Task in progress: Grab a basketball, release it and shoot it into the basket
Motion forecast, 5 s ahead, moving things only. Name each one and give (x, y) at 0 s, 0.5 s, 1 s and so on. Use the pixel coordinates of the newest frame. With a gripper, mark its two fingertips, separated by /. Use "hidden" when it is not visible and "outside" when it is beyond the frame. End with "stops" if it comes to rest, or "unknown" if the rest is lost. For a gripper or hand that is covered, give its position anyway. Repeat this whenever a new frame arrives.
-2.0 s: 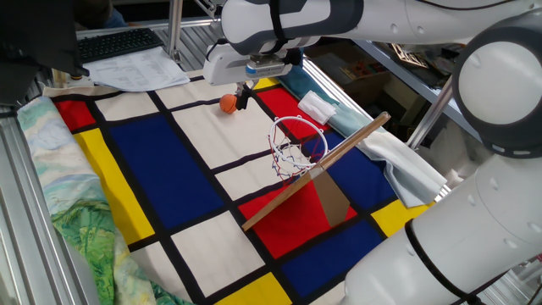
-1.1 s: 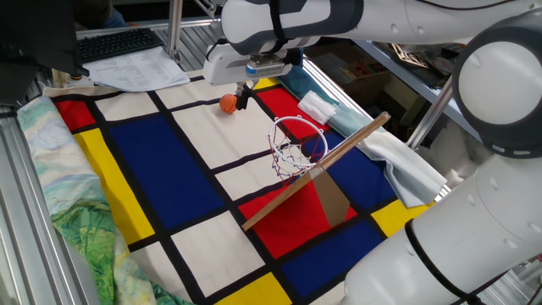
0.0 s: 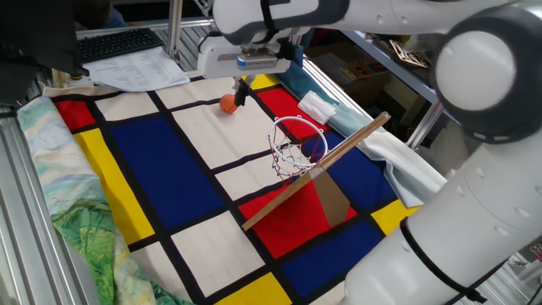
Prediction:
robot gripper: (237, 105)/(242, 105) (235, 95)/(239, 95) (233, 83)/(236, 83) (238, 73)/(242, 73) (240, 71)/(244, 71) (240, 71)/(244, 71) (240, 71)/(244, 71) (240, 72)/(244, 72) (240, 75)/(244, 76) (235, 81)/(240, 82) (231, 80)/(235, 81)

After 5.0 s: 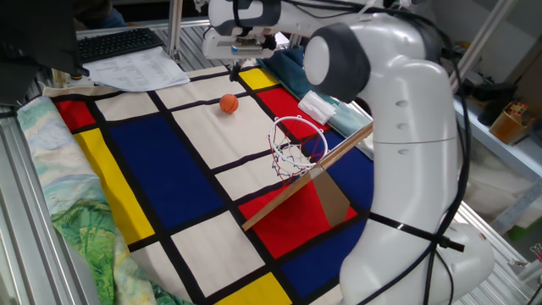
robot gripper: (231, 80)/(235, 81) (229, 83)/(233, 84) (229, 84)/(233, 85) (228, 82)/(232, 83) (227, 83)/(233, 83) (226, 84)/(234, 85) (225, 86)/(235, 86) (223, 86)/(237, 87) (217, 86)/(243, 88) (215, 88)/(243, 90) (218, 97)/(246, 98)

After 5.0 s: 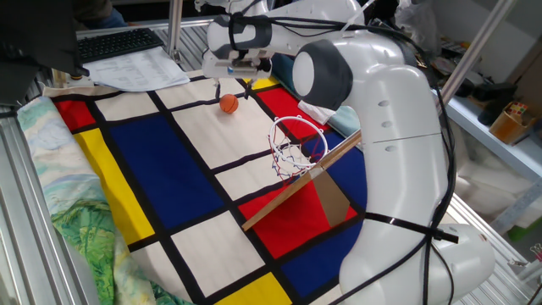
small orange basketball: (229, 103) (229, 103) (229, 103) (229, 103) (229, 103) (229, 103) (229, 103) (229, 103) (230, 95) (235, 88) (240, 86)
robot gripper: (218, 97)/(246, 98) (216, 98)/(244, 101) (215, 100)/(243, 102) (214, 103)/(242, 103) (214, 103)/(242, 103) (218, 103)/(239, 103) (219, 103)/(237, 103) (218, 103)/(237, 103) (220, 95)/(239, 95) (225, 87)/(244, 87) (229, 84)/(249, 85)

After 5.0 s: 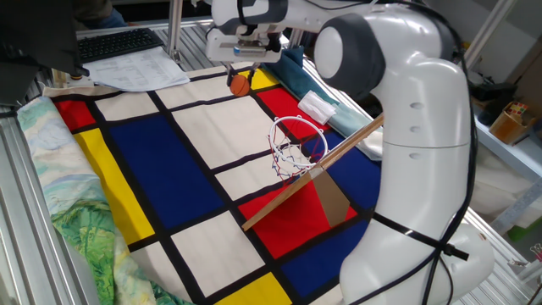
small orange basketball: (240, 86) (243, 84) (242, 83) (242, 83) (242, 83) (242, 83) (243, 84) (255, 75) (268, 75) (272, 83) (272, 86)
robot gripper: (229, 84)/(249, 85) (232, 83)/(252, 84) (232, 82)/(252, 83) (232, 82)/(252, 83) (232, 82)/(252, 83) (232, 82)/(252, 83) (233, 83)/(253, 84) (244, 75)/(265, 75) (257, 74)/(279, 74) (261, 82)/(284, 82) (261, 85)/(284, 86)

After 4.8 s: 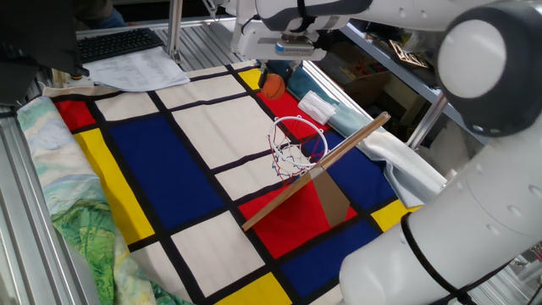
small orange basketball: (272, 86) (272, 86) (272, 86) (274, 87) (286, 96) (293, 106) (298, 120) (299, 127) (299, 128) (196, 87) (129, 59)
robot gripper: (261, 85)/(284, 86) (261, 85)/(284, 86) (261, 85)/(284, 86) (263, 86)/(286, 86) (275, 95)/(298, 95) (282, 105)/(305, 105) (287, 120)/(310, 118) (288, 127)/(312, 124) (288, 128)/(312, 125) (284, 127)/(316, 124) (282, 124)/(318, 120)

